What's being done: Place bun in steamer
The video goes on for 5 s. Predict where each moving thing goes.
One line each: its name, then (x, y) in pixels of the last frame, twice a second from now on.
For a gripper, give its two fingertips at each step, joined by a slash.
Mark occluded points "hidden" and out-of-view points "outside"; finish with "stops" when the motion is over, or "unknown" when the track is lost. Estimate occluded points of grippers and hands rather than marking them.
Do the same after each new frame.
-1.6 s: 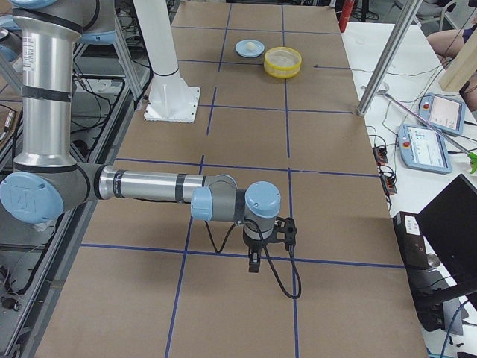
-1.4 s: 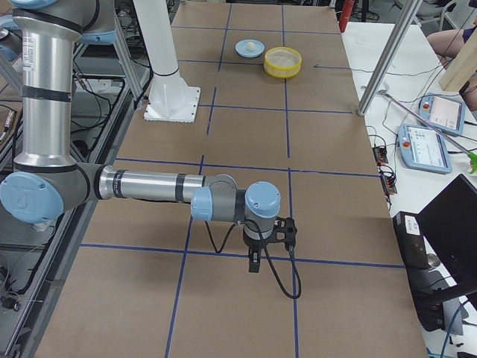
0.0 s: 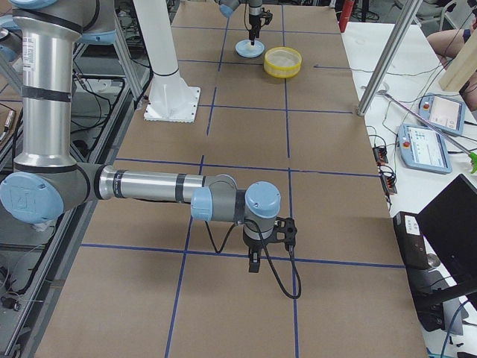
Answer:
white bun: (250, 46) (250, 46) (250, 46) (250, 46) (250, 46) (250, 46) (250, 46) (251, 46) (258, 45) (270, 47) (282, 50)
robot's left gripper: (256, 41)/(251, 48) (250, 43)/(245, 49) (250, 44)/(246, 50) (251, 45)/(246, 51) (251, 47)/(247, 52) (250, 48)/(247, 53) (250, 49)/(247, 53) (250, 50)/(249, 52) (258, 48)/(257, 50) (270, 44)/(270, 45) (282, 52)/(283, 53)

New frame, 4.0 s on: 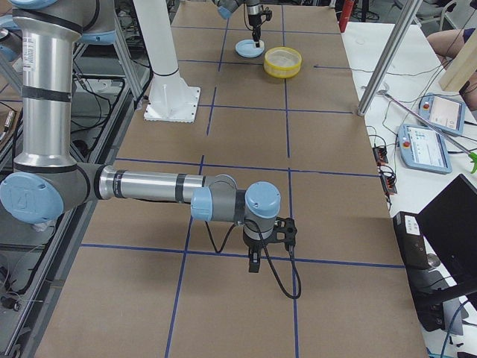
white bun: (258, 45) (270, 47) (282, 50) (283, 56) (280, 59) stops
robot's left gripper: (258, 48)/(257, 50) (270, 44)/(270, 45) (282, 52)/(283, 53) (279, 60)/(280, 63) (278, 63)/(279, 65) (277, 63)/(278, 66) (275, 63)/(277, 67) (275, 59)/(278, 65) (281, 43)/(282, 50) (283, 19)/(282, 26) outside/(277, 3)

